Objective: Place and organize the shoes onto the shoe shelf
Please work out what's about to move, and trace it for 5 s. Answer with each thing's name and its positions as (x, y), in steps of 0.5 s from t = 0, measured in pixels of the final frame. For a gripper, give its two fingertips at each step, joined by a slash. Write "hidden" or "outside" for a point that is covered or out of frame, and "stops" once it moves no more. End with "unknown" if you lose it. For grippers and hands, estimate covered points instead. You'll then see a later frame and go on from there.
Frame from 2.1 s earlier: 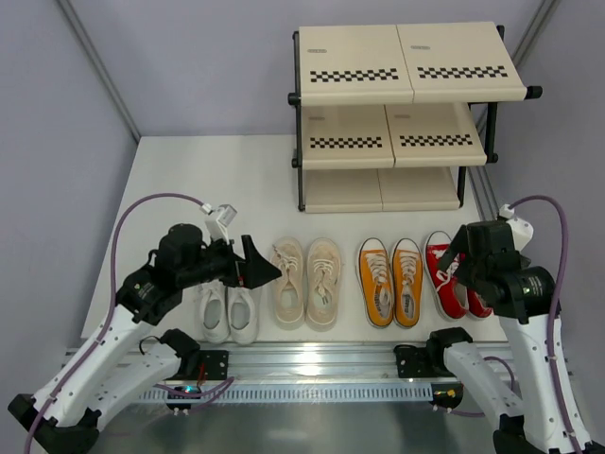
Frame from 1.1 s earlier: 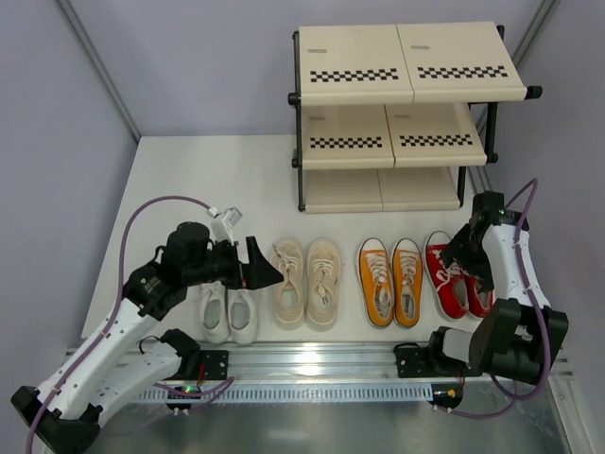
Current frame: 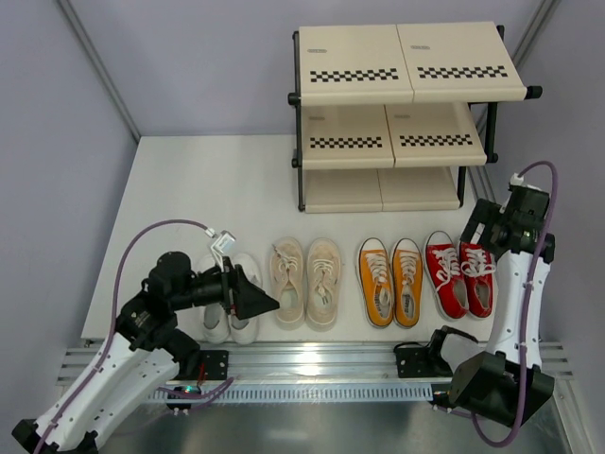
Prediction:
red sneaker: (445, 275) (445, 275) (446, 274) (454, 249) (452, 240) (455, 205) (483, 87) (471, 60) (467, 41) (451, 25) (432, 32)
red sneaker: (475, 273) (476, 273) (476, 272) (483, 255) (482, 244) (489, 207) (525, 87) (512, 59) (507, 39) (487, 22) (468, 28)
robot's left gripper: (265, 294)/(278, 304) (262, 296)/(270, 311) (261, 294)/(271, 308) (262, 292)/(274, 302) (259, 283)/(274, 289) (255, 278)/(272, 280) (253, 272)/(271, 274) (246, 271)/(264, 273) (247, 271)/(265, 271) (243, 271)/(263, 271) (238, 273)/(257, 273)
robot's right gripper: (470, 239)/(507, 253) (452, 257)/(487, 267) (458, 271)/(463, 272) (468, 253)/(470, 254) (470, 241)/(472, 242) (470, 208)/(473, 208) (500, 89)/(503, 89) (480, 56)/(482, 56) (486, 40)/(488, 41) (480, 15)/(483, 15) (455, 14)/(457, 14)

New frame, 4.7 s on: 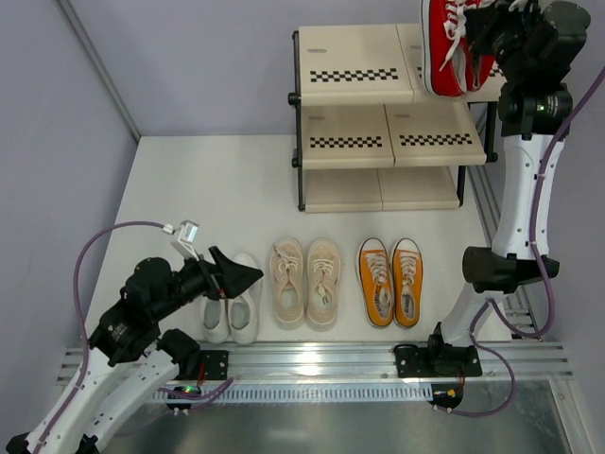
red sneaker: (442, 25) (422, 39) (414, 45) (414, 45) (416, 42) (421, 40) (430, 42) (443, 43) (457, 54) (453, 59) (449, 62)
red sneaker: (477, 21) (459, 34) (451, 40) (452, 40) (451, 40) (452, 41) (459, 44) (470, 48) (487, 56) stops
robot's left gripper: (241, 272)/(261, 272) (235, 274)/(255, 274) (233, 275)/(253, 275) (231, 278)/(250, 277) (229, 279)/(248, 278) (227, 280)/(246, 279) (225, 281)/(244, 280) stops
robot's right gripper: (468, 13)/(470, 13) (444, 17)/(455, 17) outside (433, 18)/(471, 17) (430, 42)/(456, 40) (444, 39)/(448, 39) (461, 38)/(464, 38) (481, 35)/(484, 35) (501, 42)/(505, 43) (490, 48)/(493, 49) (463, 39)/(503, 44)

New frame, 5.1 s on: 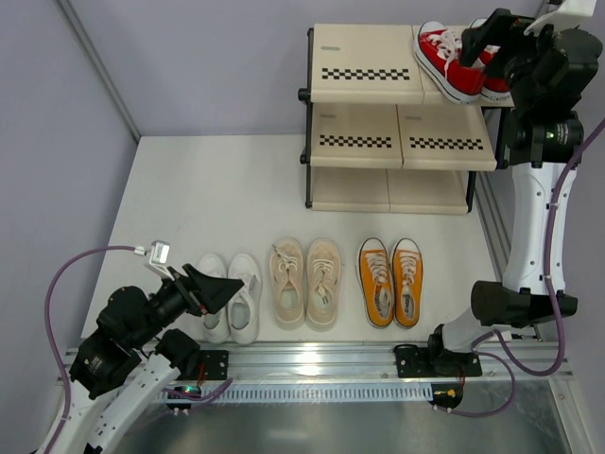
red sneaker: (448, 62) (449, 62) (458, 61) (463, 61) (472, 58) (475, 53) (470, 53) stops
red sneaker: (490, 60) (490, 60) (492, 60) (495, 59) (503, 56) (508, 51) stops
beige three-tier shoe shelf: (412, 115) (412, 115) (412, 115) (413, 115) (421, 112) (426, 110) stops
robot's left gripper: (224, 281)/(241, 280) (223, 282)/(241, 281) (219, 285)/(237, 284) (218, 284)/(237, 284) (218, 286)/(238, 285) (219, 286)/(238, 284) (229, 273)/(249, 270) (253, 271)/(281, 267) (283, 290)/(318, 294) (285, 290)/(320, 292) (301, 294)/(308, 295)
robot's right gripper: (465, 32)/(510, 37) (437, 21)/(438, 21) (377, 60)/(378, 60) (419, 50)/(419, 50) (430, 45)/(430, 45) (401, 31)/(402, 31) (429, 74)/(436, 72) (423, 217)/(444, 214) (420, 244)/(455, 249) (412, 254)/(445, 259) (412, 256)/(444, 261)

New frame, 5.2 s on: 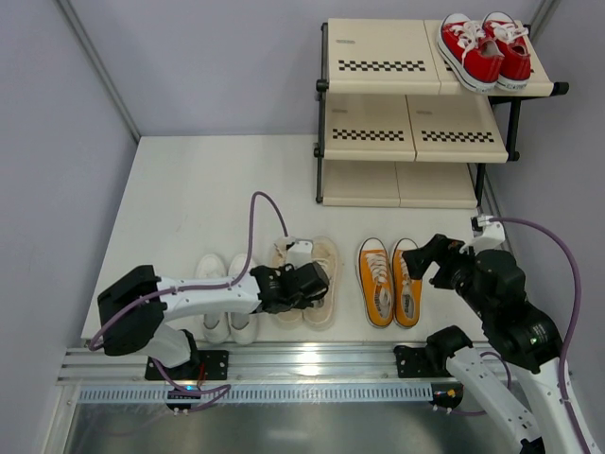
beige sneaker: (287, 282) (283, 276) (296, 223) (323, 147) (341, 123) (310, 206) (292, 270) (306, 281) (313, 286) stops
beige sneaker: (322, 284) (320, 282) (338, 228) (372, 156) (390, 140) (350, 217) (326, 275) (344, 280) (348, 282) stops
robot's left gripper: (303, 294)/(303, 294) (297, 281)/(297, 281) (320, 230)/(320, 230) (332, 150)/(332, 150) (360, 134)/(360, 134) (282, 242)/(282, 242) (310, 272)/(310, 272) (337, 286)/(337, 286) (328, 291)/(351, 293) (274, 274)/(303, 270) (230, 276)/(256, 270)
robot's right gripper: (405, 253)/(435, 257) (405, 251)/(436, 256) (413, 252)/(444, 257) (413, 252)/(445, 257) (411, 251)/(442, 254) (411, 251)/(442, 255) (397, 257)/(426, 260) (393, 252)/(422, 256) (382, 253)/(411, 254) (338, 281)/(368, 274) (323, 293)/(350, 288)

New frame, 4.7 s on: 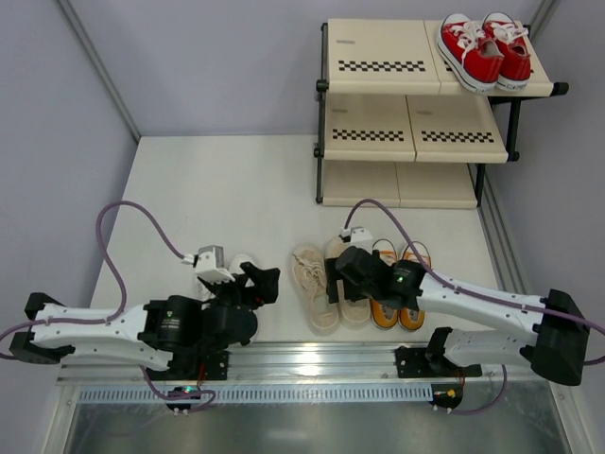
beige sneaker: (314, 288) (315, 288) (314, 272) (344, 146) (349, 31) (370, 23) (368, 23) (364, 37) (362, 54) stops
beige sneaker: (349, 282) (349, 282) (353, 264) (393, 133) (401, 25) (415, 21) (414, 23) (407, 39) (408, 59) stops
robot's left gripper: (248, 273)/(276, 268) (227, 277)/(253, 272) (218, 277)/(243, 272) (215, 277)/(240, 272) (212, 280)/(235, 276) (212, 282)/(233, 277) (214, 283)/(235, 279) (212, 284)/(233, 279) (212, 284)/(233, 280) (212, 284)/(232, 279) (219, 274)/(244, 272)
robot's right gripper: (329, 290)/(360, 284) (335, 290)/(338, 289) (335, 264)/(336, 263) (375, 148)/(377, 147) (393, 29)/(395, 29) (403, 23)/(404, 23) (400, 24)/(401, 24) (392, 33)/(393, 33) (390, 14)/(402, 15) outside (521, 74)/(563, 78)

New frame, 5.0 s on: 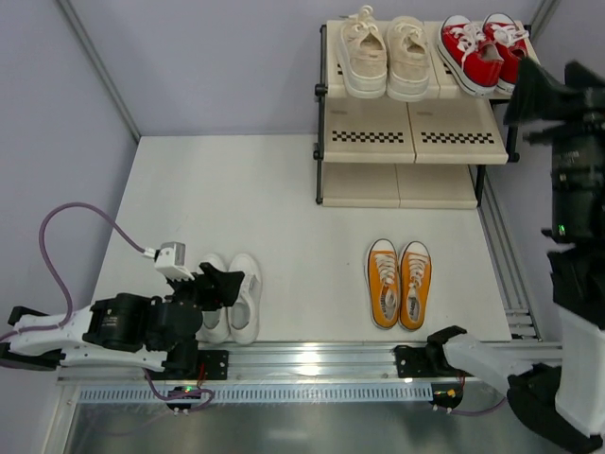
robot's left gripper: (218, 274)/(242, 272) (229, 271)/(256, 272) (232, 277)/(260, 279) (233, 278)/(261, 281) (233, 277)/(261, 280) (237, 281)/(265, 284) (235, 282)/(263, 285) (238, 284)/(265, 287) (235, 286)/(260, 289) (226, 286)/(247, 287) (226, 286)/(249, 288)
robot's right gripper: (518, 57)/(561, 60) (405, 241)/(441, 248) (395, 283)/(425, 294) (340, 275)/(355, 266) (334, 268)/(338, 264) (339, 282)/(364, 281) (355, 287)/(392, 289) (387, 293)/(423, 302) (387, 306)/(413, 310) (396, 309)/(397, 309) (394, 288)/(395, 288)

